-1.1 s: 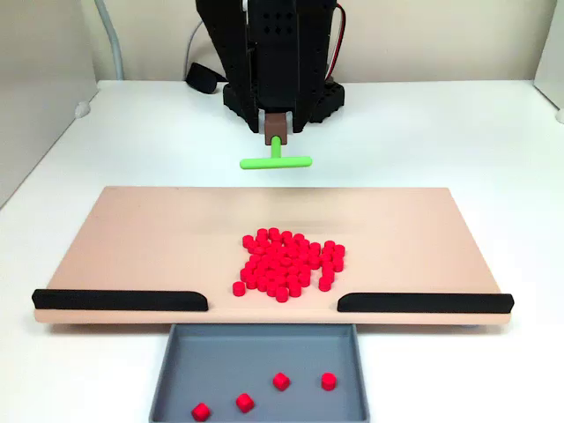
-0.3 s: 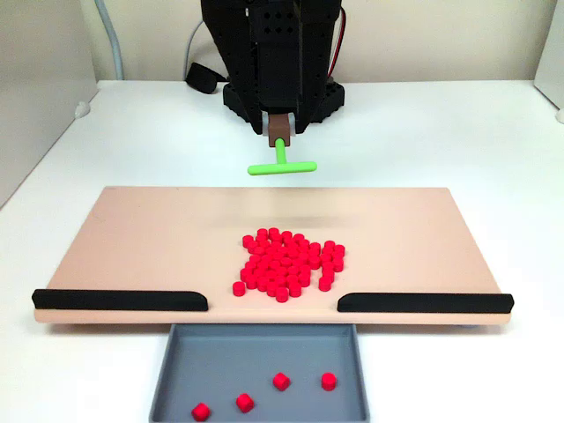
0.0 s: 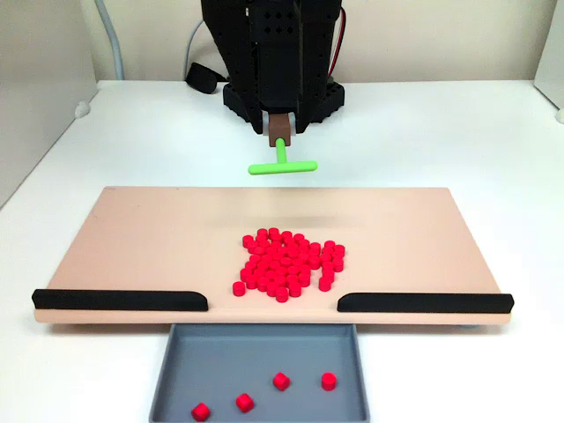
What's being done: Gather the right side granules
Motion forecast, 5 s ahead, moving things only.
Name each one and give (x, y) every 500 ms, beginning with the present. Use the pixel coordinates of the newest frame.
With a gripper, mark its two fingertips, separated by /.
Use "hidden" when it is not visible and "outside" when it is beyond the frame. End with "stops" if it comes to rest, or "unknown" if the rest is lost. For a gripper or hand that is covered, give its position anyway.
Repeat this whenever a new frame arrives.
green T-shaped pusher with brown grip: (281, 149) (281, 149) (281, 149) (281, 149) (245, 140) (195, 135) (186, 162) (183, 191) (183, 213) (187, 220) (201, 224)
gripper: (265, 130)/(278, 131) (265, 130)/(277, 130) (265, 130)/(278, 131) (265, 130)/(277, 130) (242, 129)/(256, 129) (155, 119)/(167, 116) (146, 148)/(153, 143) (135, 187)/(142, 182) (141, 212)/(148, 206) (144, 221)/(150, 215) (162, 228)/(169, 221)

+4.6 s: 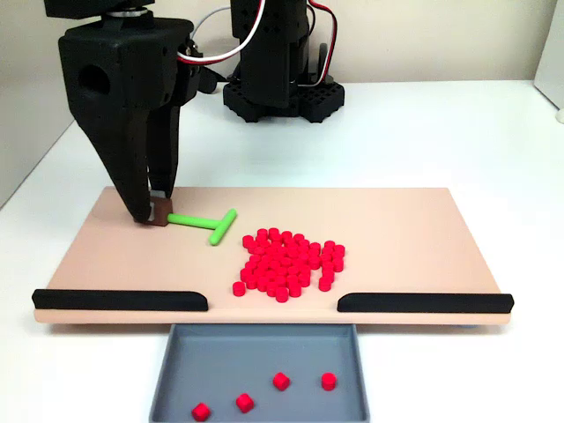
green T-shaped pusher with brown grip: (188, 220) (204, 225) (220, 230) (224, 231) (209, 225) (237, 187) (270, 162) (279, 150) (270, 148) (270, 149) (276, 152)
gripper: (148, 223)/(155, 217) (165, 229)/(172, 222) (178, 232)/(185, 226) (192, 234)/(199, 228) (168, 225)/(174, 219) (188, 180)/(197, 177) (255, 144)/(266, 143) (276, 137)/(287, 137) (256, 129)/(267, 130) (259, 131)/(271, 132) (264, 135)/(276, 136)

